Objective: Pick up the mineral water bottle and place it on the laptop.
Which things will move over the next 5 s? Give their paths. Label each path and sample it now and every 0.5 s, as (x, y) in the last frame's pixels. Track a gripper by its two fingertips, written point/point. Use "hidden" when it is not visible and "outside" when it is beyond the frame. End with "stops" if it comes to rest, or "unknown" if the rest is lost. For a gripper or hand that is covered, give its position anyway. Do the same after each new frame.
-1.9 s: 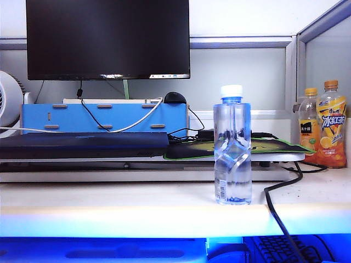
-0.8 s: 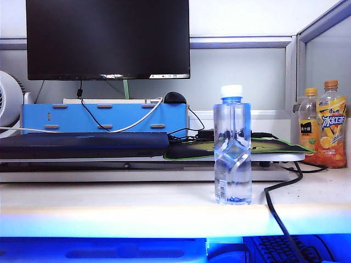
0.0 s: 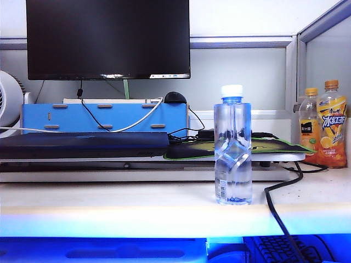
clear mineral water bottle: (233, 147) (233, 147) (233, 147) (233, 147) (233, 147) (233, 147) (233, 147) (233, 147) (235, 147) (217, 100) (188, 45)
robot's right gripper: outside (318, 32)/(319, 33) outside (306, 59)/(341, 85) (253, 103)/(289, 113) (229, 111)/(266, 116) (214, 125)/(250, 130) (200, 139)/(234, 143) (206, 142)/(226, 144) (193, 95)/(207, 98) (169, 21)/(182, 28)

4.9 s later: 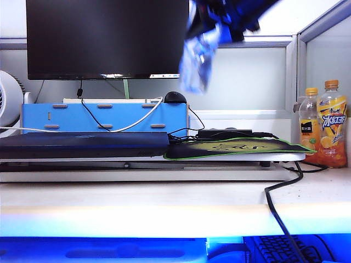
clear mineral water bottle: (200, 43) (153, 51) (127, 66) (116, 83) (112, 93) (110, 94) (107, 95) stops
robot's right gripper: (178, 33)/(191, 39) (133, 32)/(146, 39) (104, 54)/(118, 59) (92, 73)/(107, 76) (91, 86)/(106, 89) (82, 79)/(115, 85) (79, 51)/(113, 60) outside outside outside outside

